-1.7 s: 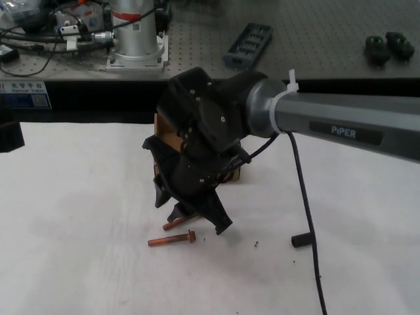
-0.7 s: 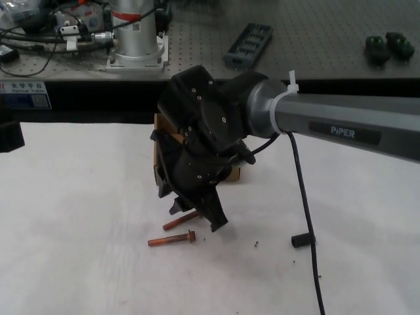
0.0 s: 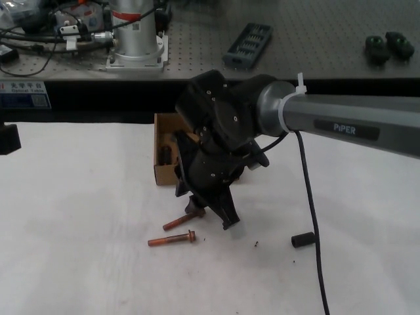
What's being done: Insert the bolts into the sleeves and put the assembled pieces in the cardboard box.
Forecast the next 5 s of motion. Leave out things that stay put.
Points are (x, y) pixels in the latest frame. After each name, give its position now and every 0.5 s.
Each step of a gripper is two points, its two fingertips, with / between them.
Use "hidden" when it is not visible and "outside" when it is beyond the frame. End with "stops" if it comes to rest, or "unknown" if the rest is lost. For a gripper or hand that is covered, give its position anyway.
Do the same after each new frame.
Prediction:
copper bolt: (184, 220) (184, 220) (184, 220) (184, 220) (184, 220) (189, 214) (215, 185) (240, 156) (260, 135) (259, 146) (266, 178)
copper bolt: (172, 240) (172, 240) (172, 240) (172, 240) (172, 240) (172, 241) (173, 246) (174, 251) (175, 255) (175, 255) hidden
black sleeve: (2, 127) (2, 127) (2, 127) (2, 127) (2, 127) (10, 132) (50, 158) (91, 184) (135, 206) (196, 218) (211, 231)
robot's left gripper: outside outside outside outside outside outside outside (30, 175)/(43, 175) (150, 209)/(160, 212) (202, 221)/(211, 225) (209, 234)/(218, 237)
robot's right gripper: (182, 195)/(190, 208) (185, 203)/(193, 217) (186, 208)/(194, 221) (185, 211)/(191, 222) (187, 214)/(190, 218) (187, 217)/(191, 224) (204, 217)/(208, 219) (261, 167)/(265, 168) (262, 90)/(266, 90) (258, 137)/(262, 138) (266, 179)/(269, 179)

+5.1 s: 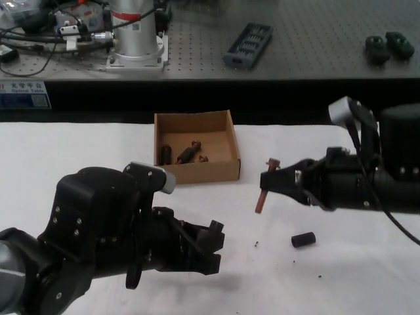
copper bolt: (267, 186) (265, 199) (249, 216) (242, 223) (240, 225) (240, 226) (240, 225) (240, 225) (243, 220) (248, 211) (253, 202)
black sleeve: (212, 234) (219, 234) (220, 255) (223, 264) (222, 270) (222, 271) (224, 267) (226, 263) (229, 256) (233, 247) (236, 238)
robot's left gripper: (210, 233)/(219, 236) (216, 233)/(225, 237) (218, 261)/(227, 266) (221, 262)/(229, 267) (222, 264)/(230, 269) (219, 268)/(228, 273) (221, 260)/(230, 265) (223, 259)/(231, 264) (226, 251)/(234, 255) (227, 228)/(236, 230) (234, 234)/(243, 237)
robot's right gripper: (267, 184)/(270, 185) (263, 198)/(266, 199) (243, 217)/(245, 217) (243, 218)/(245, 218) (241, 221)/(243, 221) (240, 221)/(242, 221) (240, 220)/(242, 220) (238, 223)/(240, 223) (242, 215)/(243, 215) (254, 202)/(256, 202) (253, 206)/(255, 206)

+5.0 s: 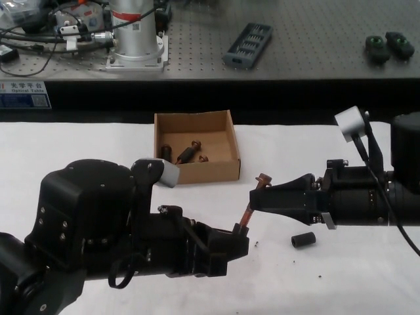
copper bolt: (253, 202) (254, 201) (253, 204) (241, 216) (218, 158) (201, 129) (192, 132) (184, 142) (179, 148) hidden hidden
black sleeve: (236, 238) (241, 232) (245, 223) (243, 207) (220, 151) (203, 124) hidden hidden hidden hidden hidden
robot's left gripper: (234, 234)/(243, 237) (241, 221)/(249, 224) (242, 218)/(250, 223) (242, 208)/(250, 213) (215, 147)/(223, 151) (202, 118)/(210, 121) (194, 125)/(202, 129) (207, 108)/(220, 114) (259, 158)/(268, 172) (273, 199)/(281, 214) (281, 221)/(289, 237)
robot's right gripper: (253, 206)/(255, 206) (253, 208)/(255, 207) (251, 210)/(254, 210) (271, 200)/(280, 203) (308, 205)/(314, 209) (326, 236)/(330, 238) (329, 238)/(333, 240) (329, 238)/(333, 240) (371, 199)/(377, 200) (401, 215)/(408, 218) (404, 227)/(411, 230)

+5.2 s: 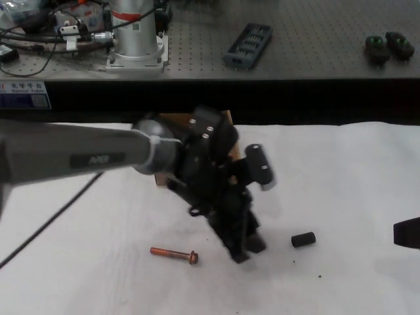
copper bolt: (175, 255) (175, 255) (175, 255) (179, 244) (180, 243) (180, 243) (180, 243) (180, 245) (179, 255) (188, 266) (201, 284)
robot's left gripper: (250, 225)/(256, 242) (199, 215)/(202, 233) (182, 227)/(181, 246) (167, 250)/(165, 270) (171, 230)/(170, 248) (184, 218)/(183, 237) (188, 230)/(187, 248) (187, 234)/(189, 246) (190, 247)/(195, 259) (201, 257)/(210, 265) (237, 248)/(249, 246)

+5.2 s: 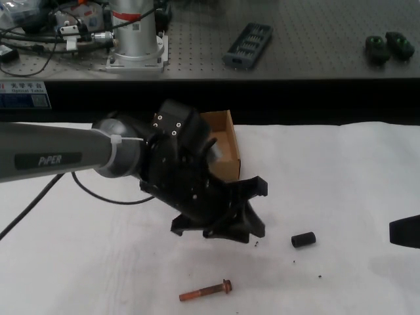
copper bolt: (206, 291) (206, 291) (206, 291) (206, 291) (205, 289) (208, 291) (251, 300) (278, 306) stops
robot's left gripper: (248, 232)/(261, 227) (237, 261)/(254, 263) (202, 274)/(216, 287) (204, 277)/(212, 292) (204, 281)/(215, 296) (209, 287)/(217, 293) (269, 277)/(278, 272) (289, 257)/(300, 250) (238, 229)/(254, 230) (145, 149)/(160, 151) (131, 138)/(147, 140)
robot's right gripper: (400, 232)/(407, 234) (400, 232)/(407, 234) (400, 232)/(407, 234) (399, 232)/(405, 234) (398, 232)/(405, 234) (398, 230)/(405, 232) (399, 226)/(406, 228) outside (409, 249)/outside (340, 271)/(357, 286) (285, 296)/(301, 314)

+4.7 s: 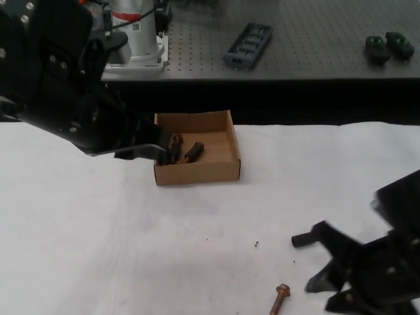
copper bolt: (278, 306) (278, 306) (278, 306) (278, 306) hidden hidden hidden hidden hidden (304, 306) (320, 276)
robot's left gripper: (138, 142)/(154, 145) (128, 131)/(145, 134) (124, 120)/(141, 123) (124, 120)/(141, 123) (121, 129)/(138, 132) (121, 129)/(138, 132) (121, 130)/(138, 134) (121, 130)/(138, 134) (121, 130)/(138, 134) (121, 130)/(138, 134) (150, 139)/(165, 143)
robot's right gripper: (311, 291)/(327, 307) (277, 287)/(291, 305) (279, 300)/outside (273, 307)/outside outside outside outside outside (295, 308)/(307, 311) (298, 310)/(301, 311) (332, 239)/(336, 240)

